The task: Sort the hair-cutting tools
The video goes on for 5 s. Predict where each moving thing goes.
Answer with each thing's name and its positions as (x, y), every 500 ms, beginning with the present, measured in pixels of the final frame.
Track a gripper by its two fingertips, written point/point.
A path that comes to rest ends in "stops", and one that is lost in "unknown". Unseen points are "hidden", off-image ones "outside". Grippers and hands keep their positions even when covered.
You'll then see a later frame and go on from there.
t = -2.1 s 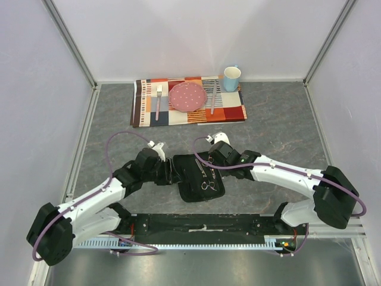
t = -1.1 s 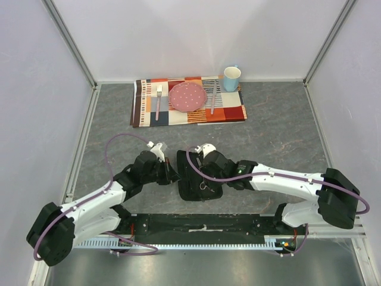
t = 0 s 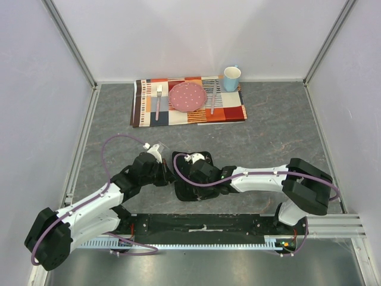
black zippered scissors case: (194, 176) (196, 178) (194, 176) (190, 167) (191, 166) (192, 165) stops
robot's left gripper: (177, 178)/(177, 178) (176, 176)/(176, 176) (177, 176)/(177, 176) (173, 163)/(173, 163) (176, 161)/(176, 161) (181, 158)/(185, 158) (187, 159)/(193, 160) (193, 161)/(198, 161) (198, 163)/(202, 164) (200, 164)/(204, 164) (201, 164)/(204, 164)
robot's right gripper: (195, 193)/(195, 193) (193, 197)/(193, 197) (193, 200)/(193, 200) (222, 180)/(222, 180) (217, 176)/(217, 176) (207, 172)/(207, 172) (206, 171)/(206, 171) (206, 171)/(206, 171) (206, 171)/(206, 171) (210, 174)/(215, 173) (205, 164)/(211, 163)

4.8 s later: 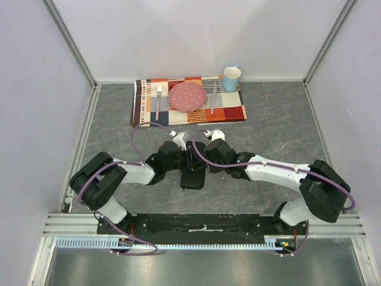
black zippered scissors case: (194, 166) (194, 166) (194, 166) (194, 166) (194, 166) (196, 165) (198, 166) (199, 168) (201, 170) (200, 173) (198, 175)
robot's left gripper: (200, 164)/(204, 164) (202, 166)/(202, 166) (202, 166)/(202, 166) (193, 162)/(200, 163) (182, 168)/(193, 169) (182, 172)/(192, 172) (195, 175)/(199, 176) (197, 178)/(198, 178) (193, 179)/(194, 179) (190, 176)/(190, 176) (188, 175)/(188, 175)
robot's right gripper: (206, 166)/(212, 164) (201, 162)/(207, 160) (200, 161)/(206, 160) (200, 161)/(206, 159) (200, 161)/(207, 159) (200, 161)/(207, 159) (206, 160)/(213, 159) (206, 161)/(212, 160) (206, 167)/(219, 163) stops

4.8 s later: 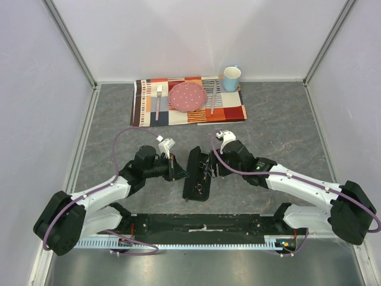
robot's left gripper: (189, 175)/(189, 175) (189, 176)/(189, 176) (195, 174)/(195, 174) (196, 174)/(196, 174) (193, 175)/(193, 175) (190, 172)/(194, 174) (189, 174)/(194, 177) (190, 173)/(195, 176) (192, 174)/(197, 177) (196, 176)/(198, 178) (197, 179)/(199, 179)
robot's right gripper: (205, 169)/(218, 166) (200, 167)/(213, 163) (197, 168)/(209, 166) (198, 173)/(207, 173) (197, 172)/(197, 172) (201, 168)/(201, 168) (203, 169)/(203, 169) (201, 169)/(201, 169) (198, 170)/(198, 170) stops

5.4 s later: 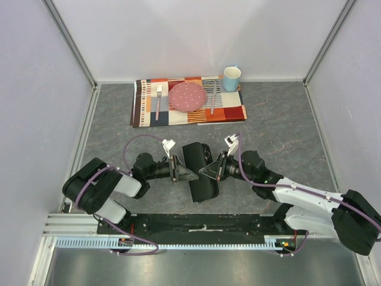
black zippered scissors case: (200, 172) (202, 157) (198, 157) (193, 148) (190, 145) (191, 148) (197, 154) (198, 159) (198, 162) stops
robot's left gripper: (198, 177)/(199, 177) (195, 158)/(197, 159) (193, 162)/(195, 162) (187, 149)/(189, 149) (184, 148)/(187, 147) (181, 149)/(184, 149) (192, 158)/(193, 159) (190, 161)/(190, 162) (189, 165)/(188, 167) (190, 165)/(189, 167) (192, 163)/(191, 165)
robot's right gripper: (199, 172)/(200, 172) (203, 167)/(211, 164) (206, 169)/(214, 166) (196, 184)/(203, 180) (186, 180)/(194, 178) (202, 158)/(213, 156) (207, 157)/(216, 151) (215, 159)/(224, 151) (215, 171)/(217, 157) (206, 176)/(206, 160) (202, 162)/(202, 158)

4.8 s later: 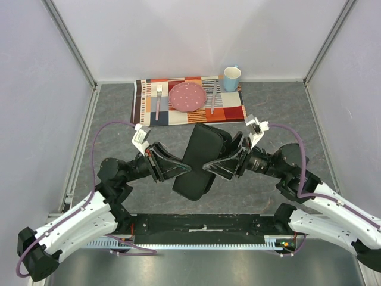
black zippered scissors case: (201, 161) (200, 162) (197, 167) (193, 168) (191, 162) (197, 151) (212, 152) (211, 143) (200, 134) (194, 133) (192, 131)
robot's left gripper: (192, 164)/(191, 166) (193, 160)/(193, 164) (199, 168)/(195, 180) (202, 172)/(197, 184) (205, 170)/(201, 178) (211, 159)/(209, 164) (221, 162)/(221, 164) (218, 151)/(222, 152) (202, 142)/(207, 141) (194, 141)/(200, 140) (192, 138)/(198, 137)
robot's right gripper: (203, 167)/(204, 158) (201, 162)/(202, 157) (198, 171)/(198, 167) (193, 169)/(193, 165) (189, 163)/(190, 159) (192, 150)/(194, 146) (205, 154)/(213, 148) (220, 157)/(232, 150) (214, 173)/(226, 167) (199, 172)/(211, 167) (190, 166)/(201, 162)

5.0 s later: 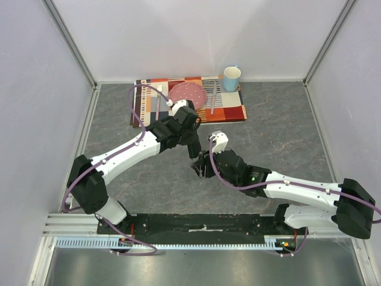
black zippered scissors case: (192, 130) (195, 129) (195, 129) (197, 129) (198, 130) (201, 133) (202, 140) (201, 156) (199, 162) (203, 145) (200, 142)
robot's left gripper: (191, 138)/(197, 137) (193, 136)/(199, 135) (194, 137)/(200, 135) (194, 135)/(201, 134) (196, 137)/(202, 136) (198, 139)/(204, 139) (203, 149)/(208, 151) (204, 165)/(207, 168) (203, 174)/(206, 177) (204, 156)/(208, 158) (199, 154)/(204, 156)
robot's right gripper: (190, 165)/(200, 161) (188, 162)/(196, 160) (190, 161)/(193, 160) (192, 160)/(192, 160) (194, 166)/(194, 166) (199, 171)/(199, 171) (206, 173)/(206, 173) (216, 165)/(216, 165) (219, 164)/(227, 159) (210, 183)/(221, 172) (200, 177)/(211, 166)

